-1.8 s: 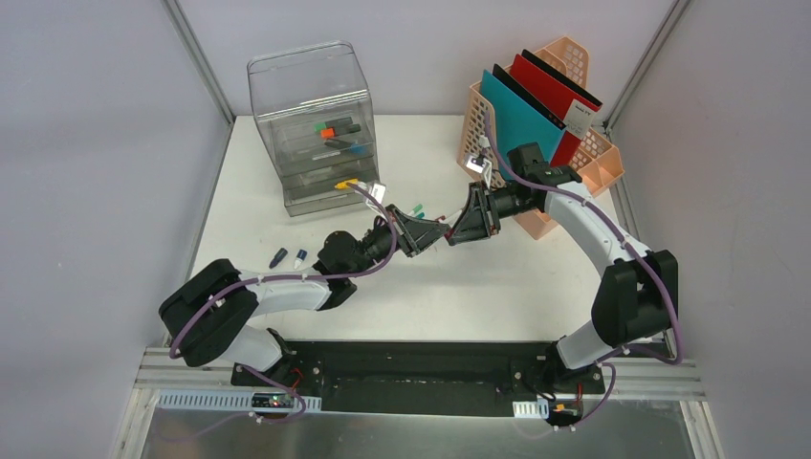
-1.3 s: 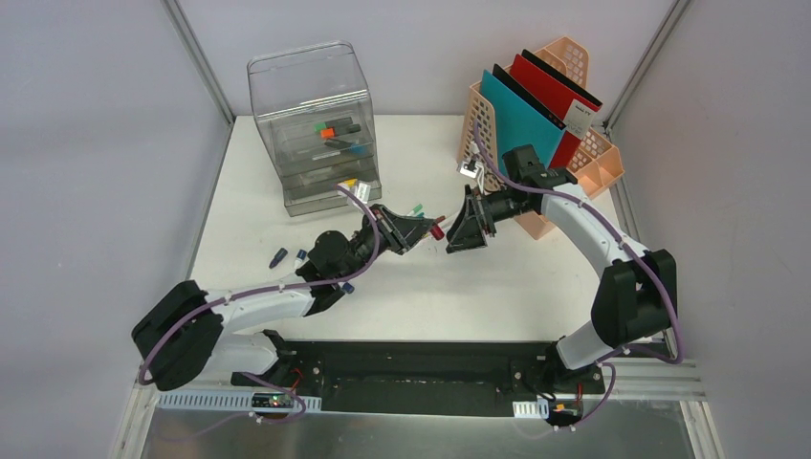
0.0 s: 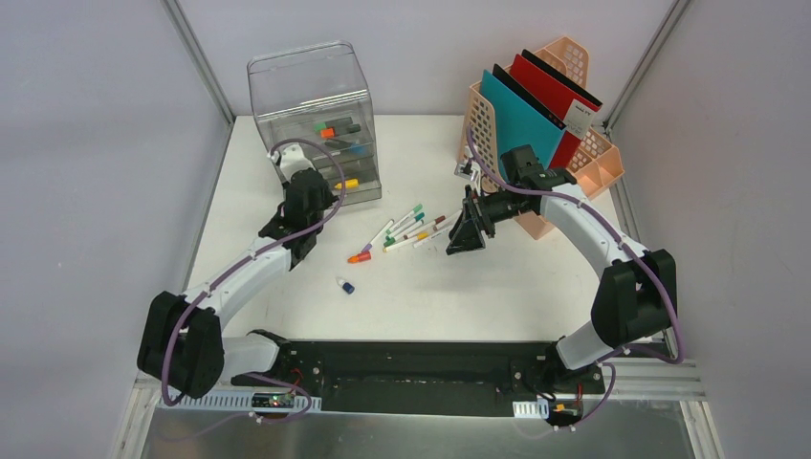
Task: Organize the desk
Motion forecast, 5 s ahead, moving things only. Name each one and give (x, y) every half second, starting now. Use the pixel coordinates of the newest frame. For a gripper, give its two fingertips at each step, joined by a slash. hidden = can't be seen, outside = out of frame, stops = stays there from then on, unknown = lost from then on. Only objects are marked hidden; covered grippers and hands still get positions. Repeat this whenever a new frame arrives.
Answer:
robot's left gripper: (321, 181)/(323, 181) (320, 172)/(331, 167) (328, 173)/(353, 168) (344, 200)/(366, 201) (330, 193)/(348, 191) (329, 181)/(343, 180) (329, 180)/(337, 179) (332, 180)/(332, 180) (310, 173)/(317, 174) (335, 166)/(362, 178) (343, 199)/(373, 206)

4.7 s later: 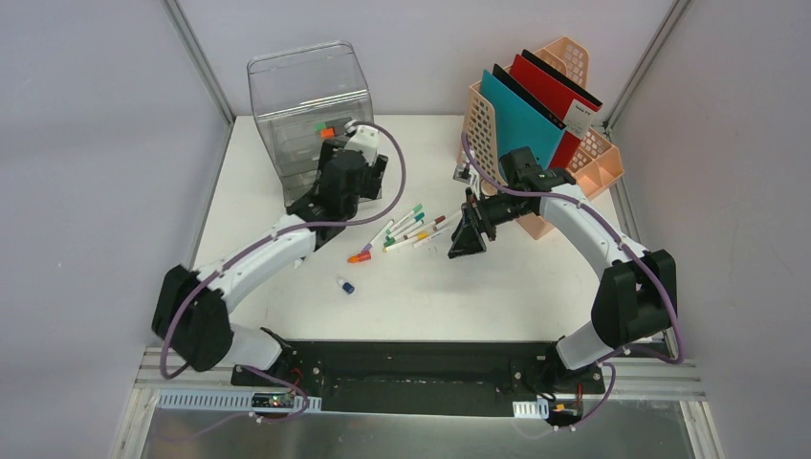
orange-red highlighter: (360, 257) (360, 257) (360, 257) (360, 257) (360, 259) (362, 260) (362, 259) (362, 258) (350, 240) (328, 206) (334, 175)
robot's left gripper: (335, 163)/(367, 172) (351, 236)/(378, 242) (350, 251)/(380, 260) (353, 247)/(377, 257) (357, 256)/(367, 261) (360, 256)/(366, 259) (360, 260)/(365, 262) (363, 260)/(363, 260) (360, 253)/(360, 253) (330, 210)/(330, 210) (306, 191)/(307, 191)

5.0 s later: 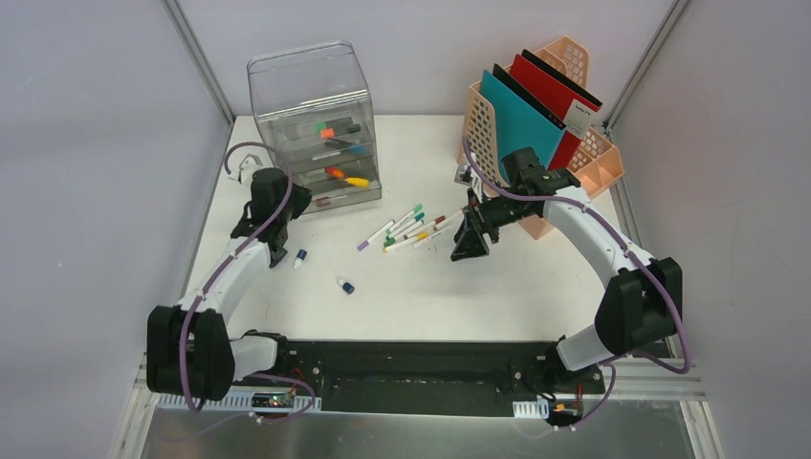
orange-red highlighter: (335, 172) (351, 164) (351, 164) (350, 164) (348, 165) stops
small blue bottle with white cap: (346, 285) (346, 285) (346, 285) (346, 285) (346, 285) (346, 286) (345, 285) (339, 249) (329, 199) (326, 190) (326, 189)
robot's left gripper: (307, 190)/(308, 189) (304, 185)/(314, 172) (332, 217)/(348, 207) (342, 274)/(367, 257) (332, 302)/(358, 278) (340, 294)/(355, 281) (347, 289)/(350, 286) (351, 257)/(354, 255) (336, 203)/(339, 202) (325, 188)/(328, 183) (319, 185)/(332, 168)

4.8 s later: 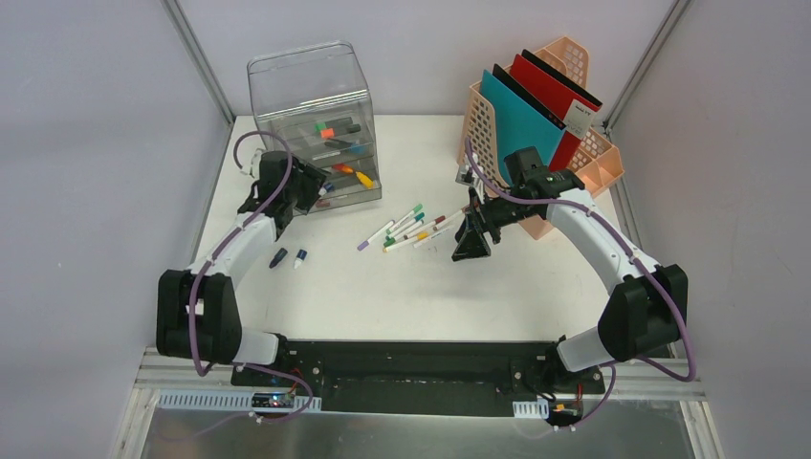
small blue bottle with white cap: (300, 257) (300, 257) hidden hidden hidden (300, 257) hidden (316, 258) (357, 252) (407, 258) (423, 250)
robot's left gripper: (319, 191)/(328, 172) (324, 221)/(342, 213) (301, 255)/(322, 242) (291, 258)/(313, 244) (292, 256)/(315, 245) (294, 257)/(306, 251) (299, 261)/(304, 258) (314, 263)/(314, 262) (363, 255)/(363, 255) (410, 263)/(410, 263) (426, 255)/(427, 255)
robot's right gripper: (452, 258)/(455, 241) (452, 258)/(456, 241) (453, 258)/(456, 241) (453, 258)/(456, 241) (453, 258)/(456, 241) (453, 258)/(456, 241) (452, 259)/(455, 241) (452, 263)/(454, 244) (442, 263)/(442, 248) (429, 246)/(430, 237) (424, 253)/(426, 246)

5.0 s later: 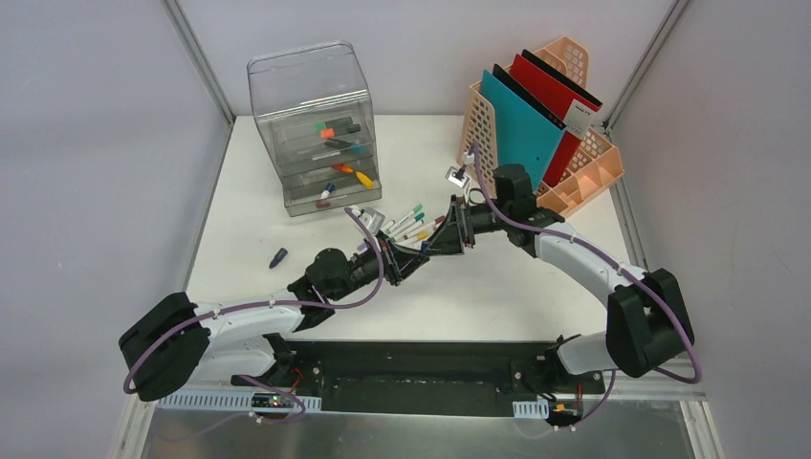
small blue bottle with white cap: (424, 250) (426, 250) (427, 251) (427, 251) (429, 252) (434, 257) (435, 247) hidden hidden hidden (337, 189)
robot's left gripper: (426, 255)/(427, 255) (428, 254)/(428, 255) (429, 255)/(430, 256) (430, 256)/(431, 257) (430, 256)/(431, 258) (387, 248)/(409, 262) (346, 260)/(375, 270) (314, 257)/(348, 264) (297, 256)/(331, 261) stops
robot's right gripper: (424, 253)/(425, 246) (423, 253)/(425, 248) (425, 252)/(426, 249) (423, 253)/(425, 249) (424, 252)/(425, 250) (430, 256)/(430, 252) (421, 240)/(423, 235) (372, 198)/(373, 192) (358, 176)/(359, 170) (353, 182)/(358, 157) (374, 216)/(382, 189)

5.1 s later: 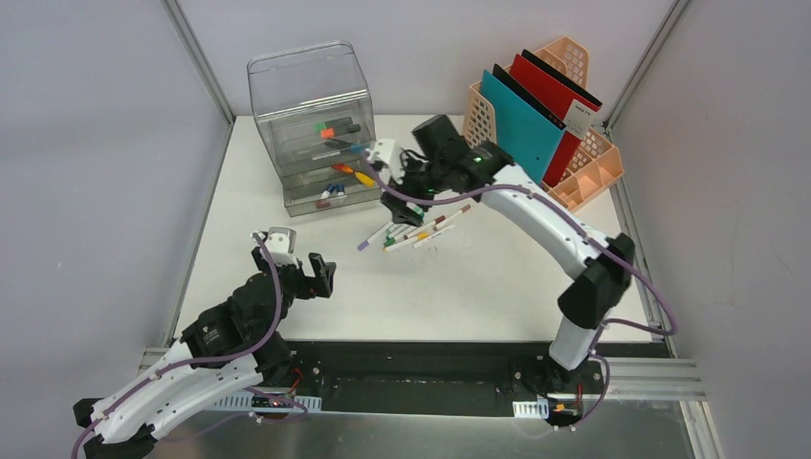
short dark navy marker: hidden hidden hidden hidden hidden (278, 257) (279, 258) (283, 260) (286, 257) (291, 255) (298, 252)
robot's left gripper: (299, 258)/(333, 263) (305, 249)/(343, 254) (290, 238)/(327, 232) (283, 248)/(308, 227) (263, 256)/(284, 231) (263, 261)/(276, 239) (276, 257)/(284, 245) (282, 265)/(289, 252) (280, 260)/(284, 252) (280, 259)/(283, 255) (286, 268)/(288, 264)
robot's right gripper: (394, 220)/(401, 192) (448, 253)/(455, 227) (447, 253)/(451, 227) (448, 257)/(450, 232) stops

